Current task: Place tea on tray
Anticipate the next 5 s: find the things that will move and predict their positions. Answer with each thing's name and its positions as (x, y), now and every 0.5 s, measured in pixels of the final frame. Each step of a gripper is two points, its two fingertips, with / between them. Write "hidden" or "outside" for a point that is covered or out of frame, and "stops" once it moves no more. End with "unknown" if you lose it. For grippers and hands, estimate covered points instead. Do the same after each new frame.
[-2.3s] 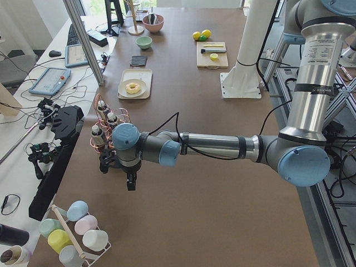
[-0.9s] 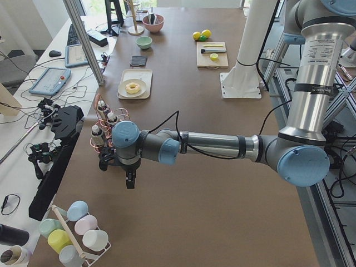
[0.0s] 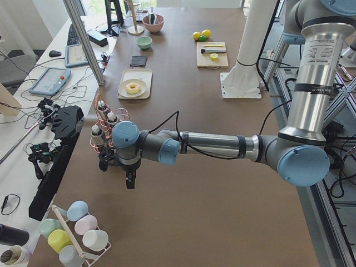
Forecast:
robot's left gripper: (132, 185)/(134, 165) (132, 186)/(134, 166) (132, 186)/(134, 167) (129, 182)/(131, 163) (119, 158)/(124, 141) (122, 129)/(132, 116) (127, 117)/(136, 104) (124, 115)/(134, 104) (125, 113)/(133, 101) (119, 113)/(126, 101) (113, 118)/(119, 107)

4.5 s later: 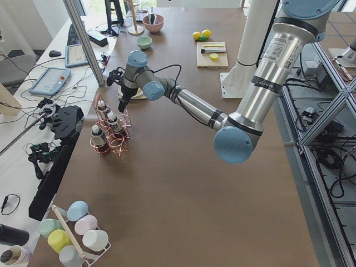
tea bottle with white cap: (116, 126) (116, 126) (116, 126) (116, 126) (116, 125) (116, 124) (116, 123) (115, 115) (113, 106) (129, 98) (144, 89)
robot's left gripper: (119, 113)/(125, 102) (112, 118)/(118, 108) (110, 119)/(115, 110) (108, 119)/(112, 111) (107, 121)/(111, 112) (107, 119)/(111, 113) (108, 116)/(111, 112) (103, 111)/(106, 106) (102, 96)/(105, 91) (115, 90)/(117, 86) (137, 86)/(139, 81)

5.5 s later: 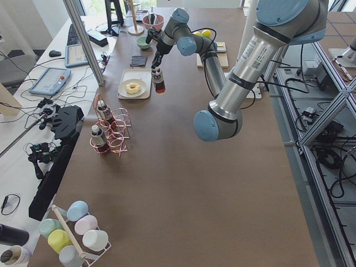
tea bottle with white cap: (159, 80) (170, 68) (173, 68) (176, 70) (176, 72) stops
robot's left gripper: (152, 70)/(153, 66) (165, 57)/(166, 54) (172, 57)/(173, 54) (173, 59)/(173, 56) (173, 61)/(174, 58) (173, 63)/(174, 60) (173, 62)/(175, 54) (170, 61)/(172, 53) (151, 71)/(154, 62) (134, 94)/(136, 83) (120, 134)/(120, 119)
robot's right gripper: (168, 1)/outside (167, 0)/outside (167, 0)/outside outside outside outside (167, 0)/outside outside outside (159, 3)/outside (161, 22)/(162, 19)

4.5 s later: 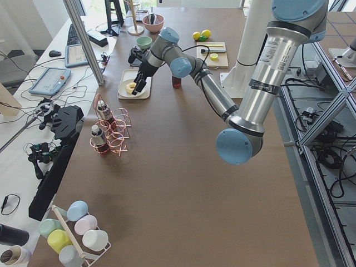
tea bottle with white cap: (176, 75) (176, 75) (176, 75) (176, 75) (176, 75) (176, 75) (176, 75) (176, 75) (175, 72) (173, 70) (160, 66)
robot's left gripper: (132, 97)/(134, 86) (119, 138)/(118, 123) (117, 173)/(118, 154) (124, 192)/(123, 173) stops
robot's right gripper: (159, 4)/(160, 1) (162, 25)/(163, 21) (170, 42)/(171, 38) (177, 51)/(179, 44) (177, 60)/(177, 54) (174, 65)/(174, 59) (174, 66)/(175, 60) (174, 65)/(174, 61) (173, 64)/(174, 61) (171, 59)/(171, 57) (158, 47)/(159, 45)

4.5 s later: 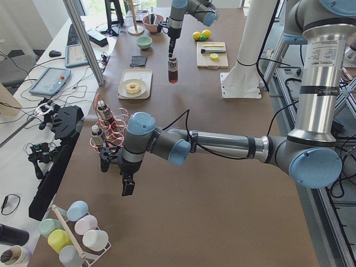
tea bottle with white cap: (173, 70) (159, 66) (145, 62) (132, 59) (133, 61) (135, 63) stops
robot's left gripper: (124, 195)/(122, 175) (124, 194)/(122, 175) (123, 193)/(121, 174) (117, 192)/(116, 173) (115, 192)/(114, 173) (113, 192)/(113, 173) (111, 191)/(110, 173) (111, 191)/(110, 172) (111, 191)/(111, 172) (121, 198)/(120, 179) (136, 191)/(134, 171)
robot's right gripper: (170, 58)/(170, 56) (156, 46)/(157, 44) (135, 45)/(136, 42) (126, 47)/(128, 45) (128, 51)/(129, 48) (129, 52)/(130, 49) (130, 53)/(131, 51) (129, 53)/(132, 46) (140, 43)/(143, 37) (158, 28)/(160, 21) (164, 15)/(163, 7)

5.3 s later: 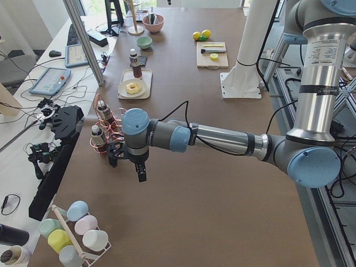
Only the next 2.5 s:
robot's left gripper: (141, 181)/(138, 162) (144, 177)/(143, 158) (144, 177)/(144, 158) (145, 178)/(144, 159) (149, 185)/(147, 166) (149, 188)/(147, 168)

